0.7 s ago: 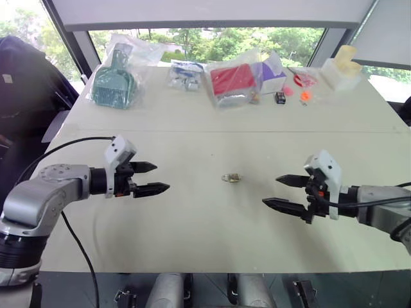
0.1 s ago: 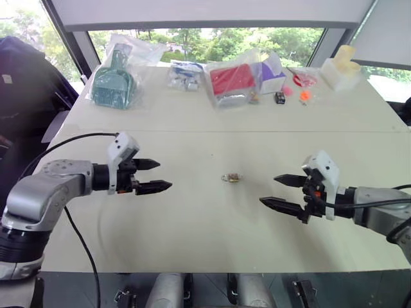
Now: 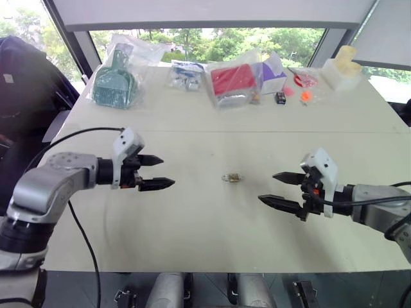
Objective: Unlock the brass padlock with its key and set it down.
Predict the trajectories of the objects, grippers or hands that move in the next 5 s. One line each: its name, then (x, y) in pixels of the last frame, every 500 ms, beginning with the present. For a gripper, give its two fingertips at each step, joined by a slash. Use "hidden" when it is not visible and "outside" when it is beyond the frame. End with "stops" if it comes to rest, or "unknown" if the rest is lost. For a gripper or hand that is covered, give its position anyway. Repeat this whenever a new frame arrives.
brass padlock: (231, 178) (232, 178) (234, 178) (234, 173) (231, 157) (233, 142) (235, 140) (236, 139) (237, 135) (239, 131) (237, 124)
small metal key: (240, 178) (242, 178) (244, 178) (243, 174) (242, 157) (245, 140) (248, 138) (249, 137) (250, 133) (251, 130) (249, 123)
left gripper: (164, 161)/(175, 182) (196, 163)/(203, 185) (229, 165)/(230, 188) (239, 167)/(239, 181) (236, 152)/(236, 163) (238, 136)/(239, 148) (241, 134)/(242, 146) (241, 133)/(242, 145) (243, 130)/(244, 141) (245, 126)/(245, 136) (243, 118)/(243, 129)
right gripper: (272, 176)/(258, 197) (280, 177)/(262, 193) (289, 177)/(266, 190) (289, 169)/(265, 178) (271, 153)/(251, 158) (251, 140)/(239, 142) (248, 139)/(243, 138) (247, 137)/(246, 133) (249, 133)/(247, 129) (250, 130)/(249, 124) (247, 124)/(246, 120)

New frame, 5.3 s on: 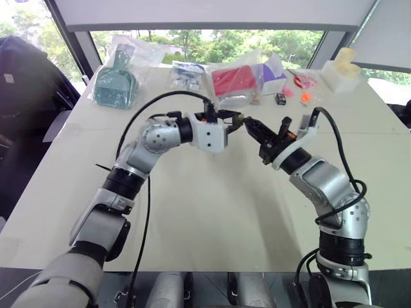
brass padlock: (235, 121) (240, 127) (238, 128) (244, 129) (244, 131) (244, 131) (244, 127) (243, 128) (241, 130) (234, 138) (240, 166)
small metal key: (247, 120) (252, 127) (251, 126) (257, 127) (257, 132) (257, 132) (257, 128) (256, 129) (254, 132) (248, 140) (252, 169)
left gripper: (241, 114)/(242, 125) (247, 121)/(245, 133) (246, 121)/(243, 133) (251, 121)/(247, 135) (252, 115)/(247, 145) (240, 106)/(242, 141) (231, 102)/(241, 132) (231, 101)/(239, 130) (234, 98)/(240, 129) (229, 90)/(241, 119) (197, 142)/(205, 166)
right gripper: (245, 122)/(245, 118) (254, 126)/(252, 120) (254, 128)/(240, 130) (248, 128)/(242, 129) (246, 131)/(242, 130) (245, 131)/(243, 129) (246, 128)/(243, 126) (245, 128)/(241, 127) (243, 130)/(239, 129) (236, 139)/(232, 137) (242, 170)/(238, 166)

